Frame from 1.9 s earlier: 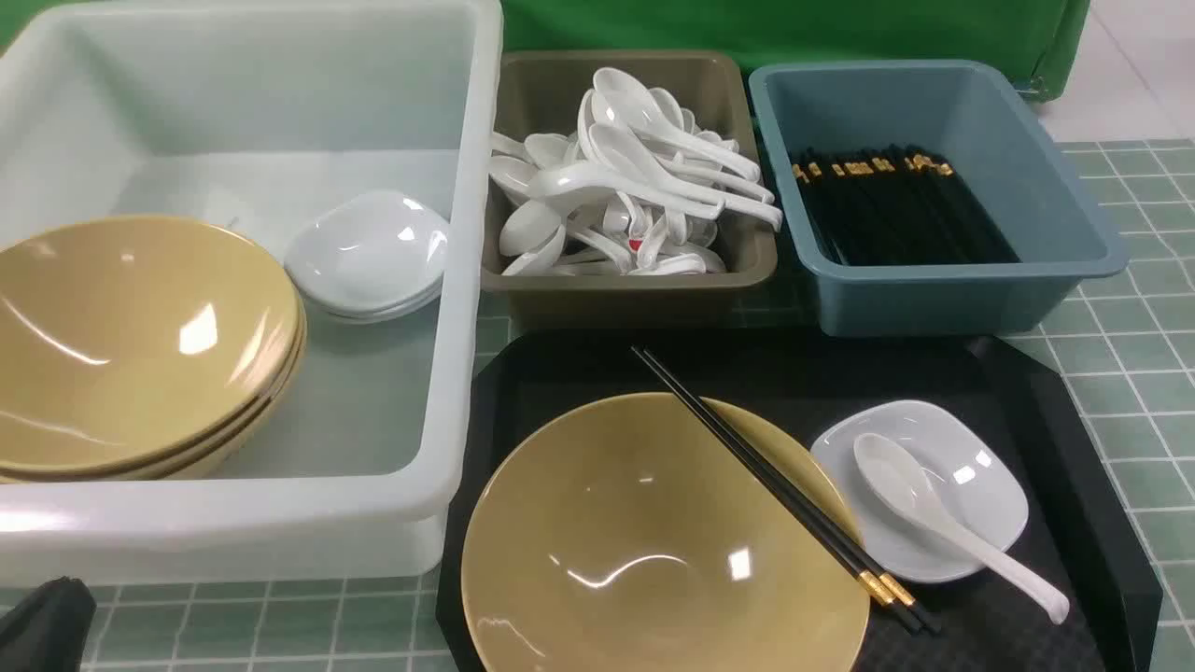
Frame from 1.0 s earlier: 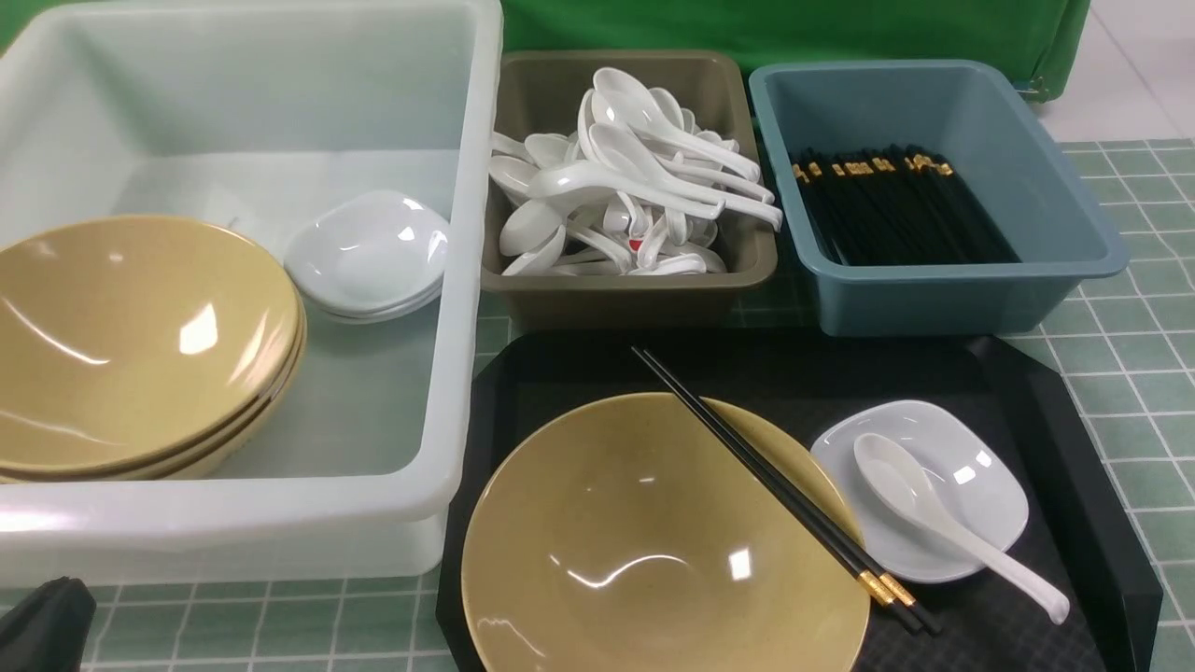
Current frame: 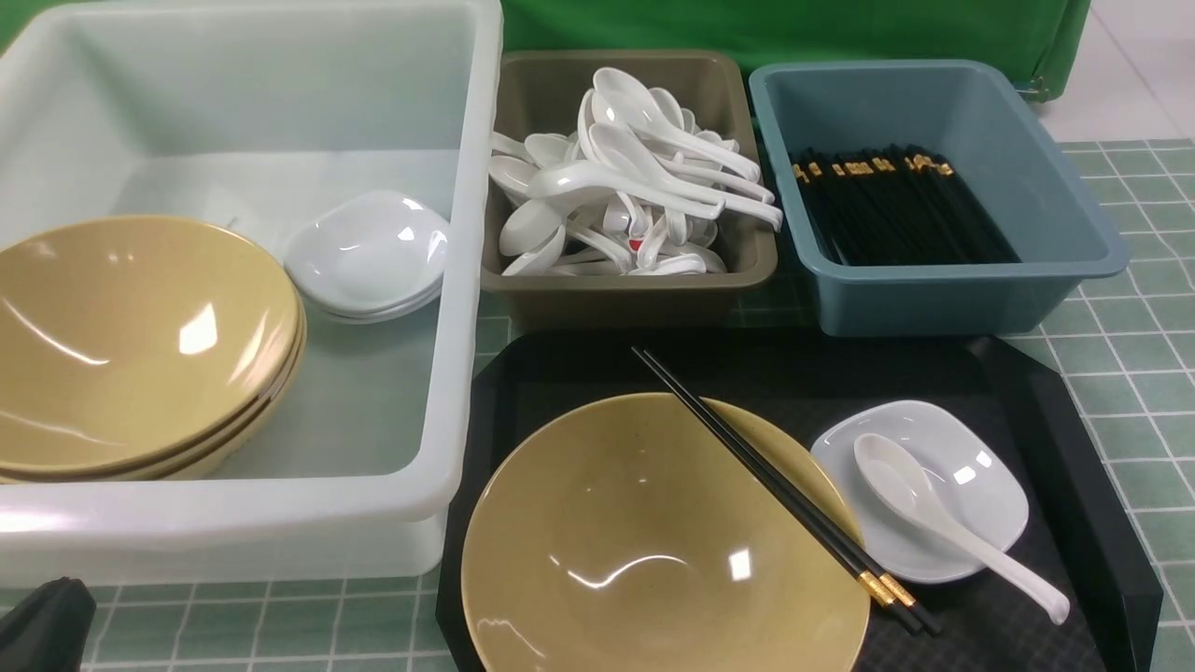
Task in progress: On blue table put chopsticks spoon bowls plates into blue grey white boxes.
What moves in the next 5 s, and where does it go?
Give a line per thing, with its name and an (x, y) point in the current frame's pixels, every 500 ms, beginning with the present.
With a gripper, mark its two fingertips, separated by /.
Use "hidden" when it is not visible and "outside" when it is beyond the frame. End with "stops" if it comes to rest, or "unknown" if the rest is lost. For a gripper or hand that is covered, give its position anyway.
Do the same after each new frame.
black chopsticks with gold bands: (784, 489) (784, 489) (784, 489) (784, 489) (784, 489) (784, 489) (784, 489) (792, 355) (895, 131) (894, 162) (900, 211)
robot's left gripper: (61, 611)/(61, 611) (113, 581)/(113, 581) (95, 528)/(95, 528) (19, 497)/(19, 497) (222, 444)/(222, 444) (404, 402)/(404, 402) (419, 369)/(419, 369) (463, 318)/(463, 318) (650, 33)/(650, 33) (662, 70)/(662, 70) (616, 137)/(616, 137)
robot's right gripper: outside outside outside outside (967, 436)/(971, 430) (737, 494)/(786, 431) (733, 506)/(766, 466) (732, 383)/(747, 366) (881, 38)/(903, 34) (871, 141)/(926, 133) (950, 297)/(1020, 263)

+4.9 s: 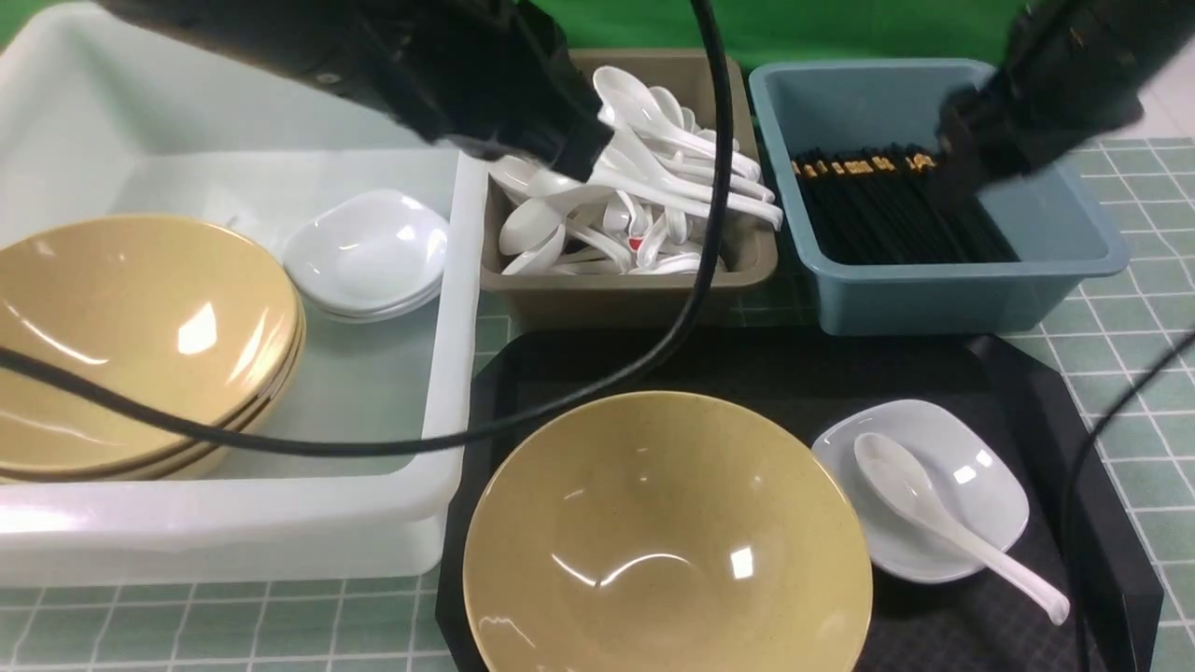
white soup spoon: (948, 521) (948, 521) (953, 520) (907, 312) (766, 123) (682, 108) (668, 127) stops
large tan bowl: (667, 556) (667, 556) (667, 556) (667, 556) (667, 556) (667, 556) (667, 556) (631, 534) (451, 425) (271, 315) (119, 245)
robot's left gripper: (582, 116)/(582, 116) (767, 264)/(767, 264) (730, 259)/(730, 259) (524, 293)/(524, 293) (312, 473)/(312, 473) (329, 464)/(329, 464) (523, 312)/(539, 323) (608, 372)/(653, 430) (648, 460)/(654, 466) (436, 181)/(439, 182) outside
robot's right gripper: (941, 220)/(1015, 189) (917, 557)/(975, 509) (900, 548)/(940, 521) (904, 357)/(947, 329) (687, 68)/(731, 49) (630, 52)/(712, 17) (789, 46)/(796, 42) (961, 261)/(966, 256) (921, 290)/(925, 285) (685, 229)/(689, 220) (378, 238)/(382, 227)

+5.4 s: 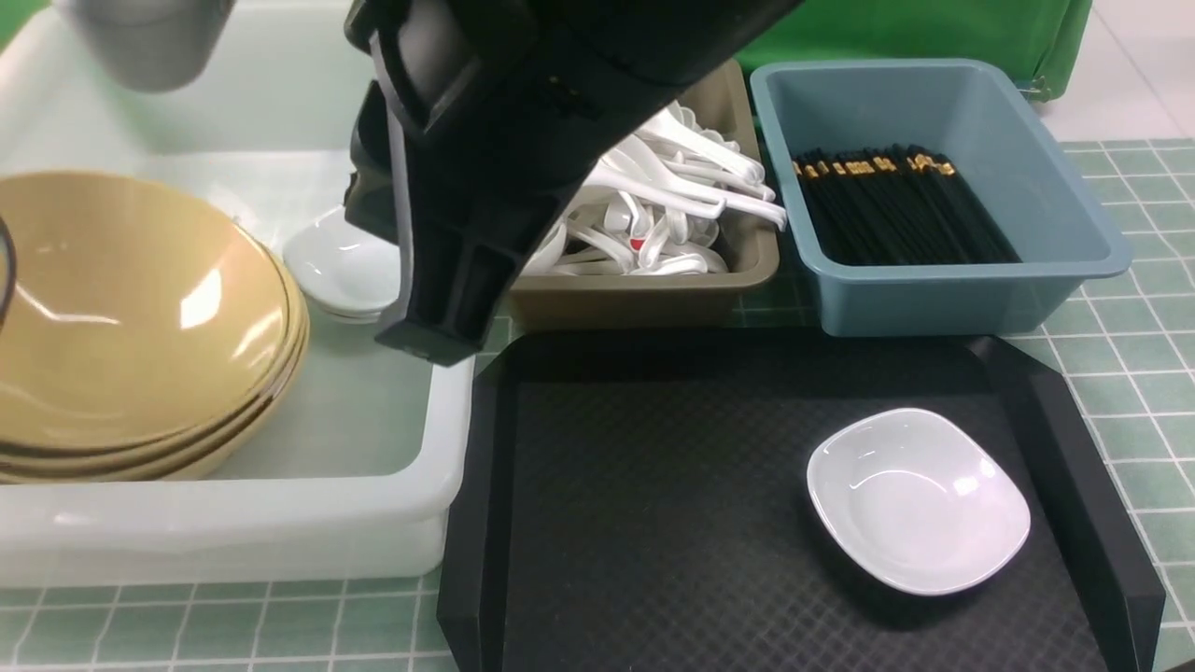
large tan bowl: (90, 312) (93, 332) (90, 332) (69, 332) (49, 332) stops
small white dish: (919, 500) (919, 500) (919, 500) (919, 500) (919, 500) (919, 500) (919, 500) (864, 435) (571, 318) (343, 226) (359, 240)
stack of tan bowls: (108, 355) (108, 355) (105, 355) (83, 355) (61, 356) stops
robot's left gripper: outside outside (372, 281)/(417, 289) (318, 355)/(318, 355) (300, 297)/(301, 297) (729, 374)/(742, 381) (791, 465)/(854, 496) (808, 365)/(811, 366) (247, 57)/(250, 57) (291, 206)/(295, 206) (257, 156)/(319, 168)
robot's right gripper: (376, 221)/(380, 209) (434, 222)/(437, 211) (706, 148)/(710, 139) (863, 164)/(868, 155) (863, 145)/(869, 136) (1152, 192)/(1161, 182) outside (1167, 205)/(1177, 195) (719, 99)/(726, 90) (657, 139)/(664, 130) (681, 175)/(687, 165)

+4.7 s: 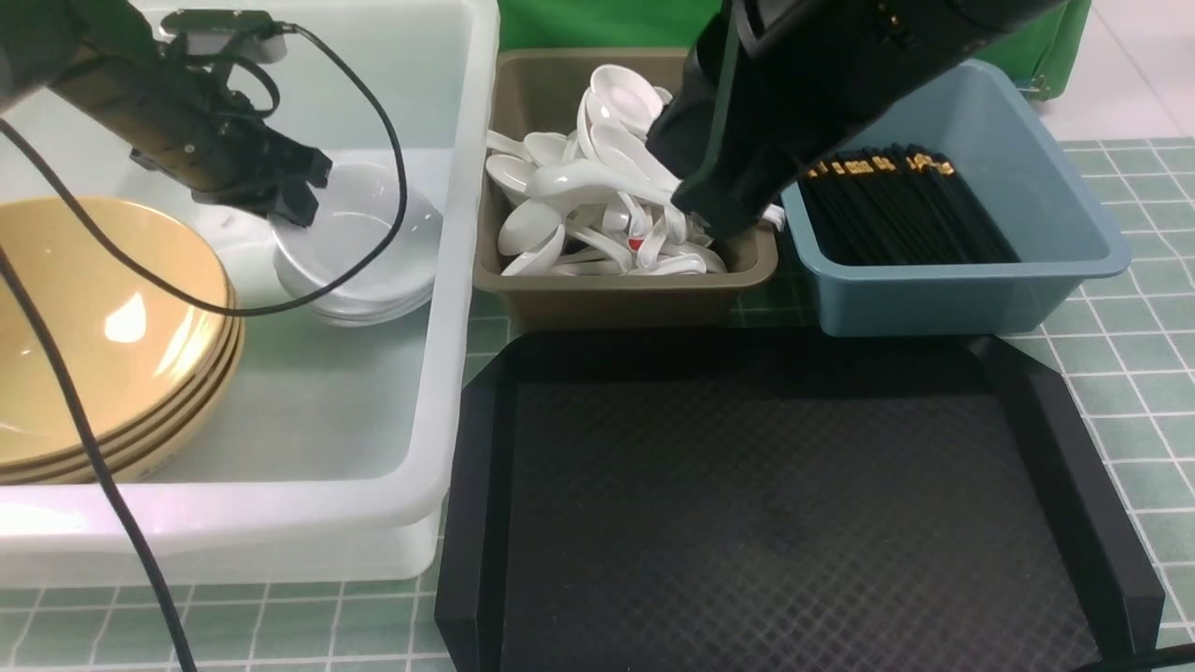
robot's left gripper: (291, 207)/(310, 211) (206, 47)/(254, 57) (157, 233)/(158, 234) (48, 468)/(49, 468) (10, 550)/(11, 551) (25, 584)/(26, 584) (26, 587)/(27, 587) (26, 589)/(27, 590) (27, 590)/(27, 590) outside (46, 612)/(46, 612)
robot's right gripper: (668, 156)/(674, 147) (709, 193)/(716, 183) (855, 299)/(862, 287) (1054, 347)/(1062, 332) (1068, 347)/(1079, 329) (1163, 342)/(1171, 333) outside outside stops

